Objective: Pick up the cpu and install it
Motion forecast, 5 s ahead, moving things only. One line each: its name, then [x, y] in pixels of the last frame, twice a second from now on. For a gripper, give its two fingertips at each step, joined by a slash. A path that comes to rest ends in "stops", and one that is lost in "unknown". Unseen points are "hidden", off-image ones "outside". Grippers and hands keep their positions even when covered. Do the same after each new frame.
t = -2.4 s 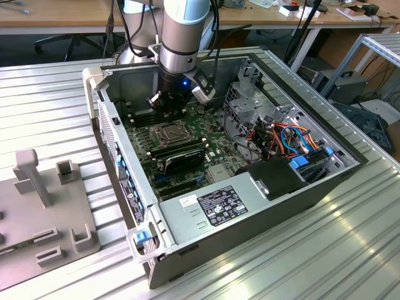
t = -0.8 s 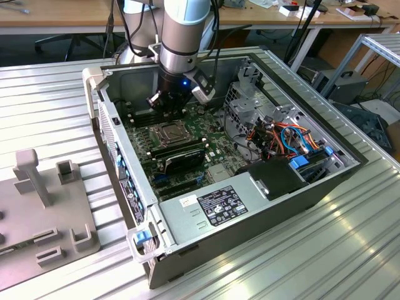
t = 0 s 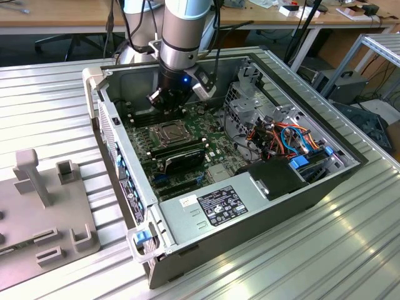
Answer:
gripper: [169, 117]/[169, 117] [170, 114]/[170, 114] [170, 112]/[170, 112] [171, 113]/[171, 113] [172, 115]/[172, 115] [173, 119]/[173, 119] [174, 122]/[174, 123] stops

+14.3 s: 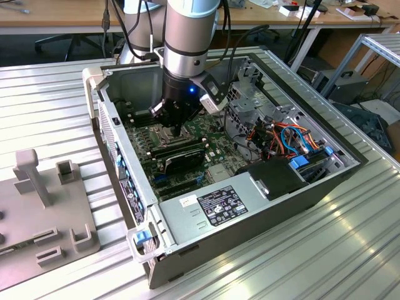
gripper: [176, 134]/[176, 134] [176, 134]/[176, 134] [176, 134]/[176, 134] [173, 135]/[173, 135] [172, 136]/[172, 136] [172, 137]/[171, 137] [170, 139]/[170, 139] [168, 140]/[168, 140] [168, 141]/[167, 141] [167, 142]/[167, 142] [165, 144]/[164, 144]

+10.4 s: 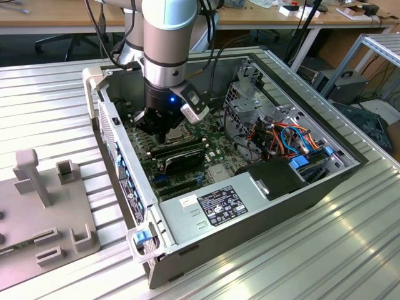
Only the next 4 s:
gripper: [161, 141]/[161, 141] [164, 140]/[164, 140] [170, 138]/[170, 138] [176, 137]/[176, 137] [178, 136]/[177, 136] [177, 134]/[176, 134] [175, 131]/[174, 131] [176, 129]/[176, 129] [176, 128]/[176, 128]

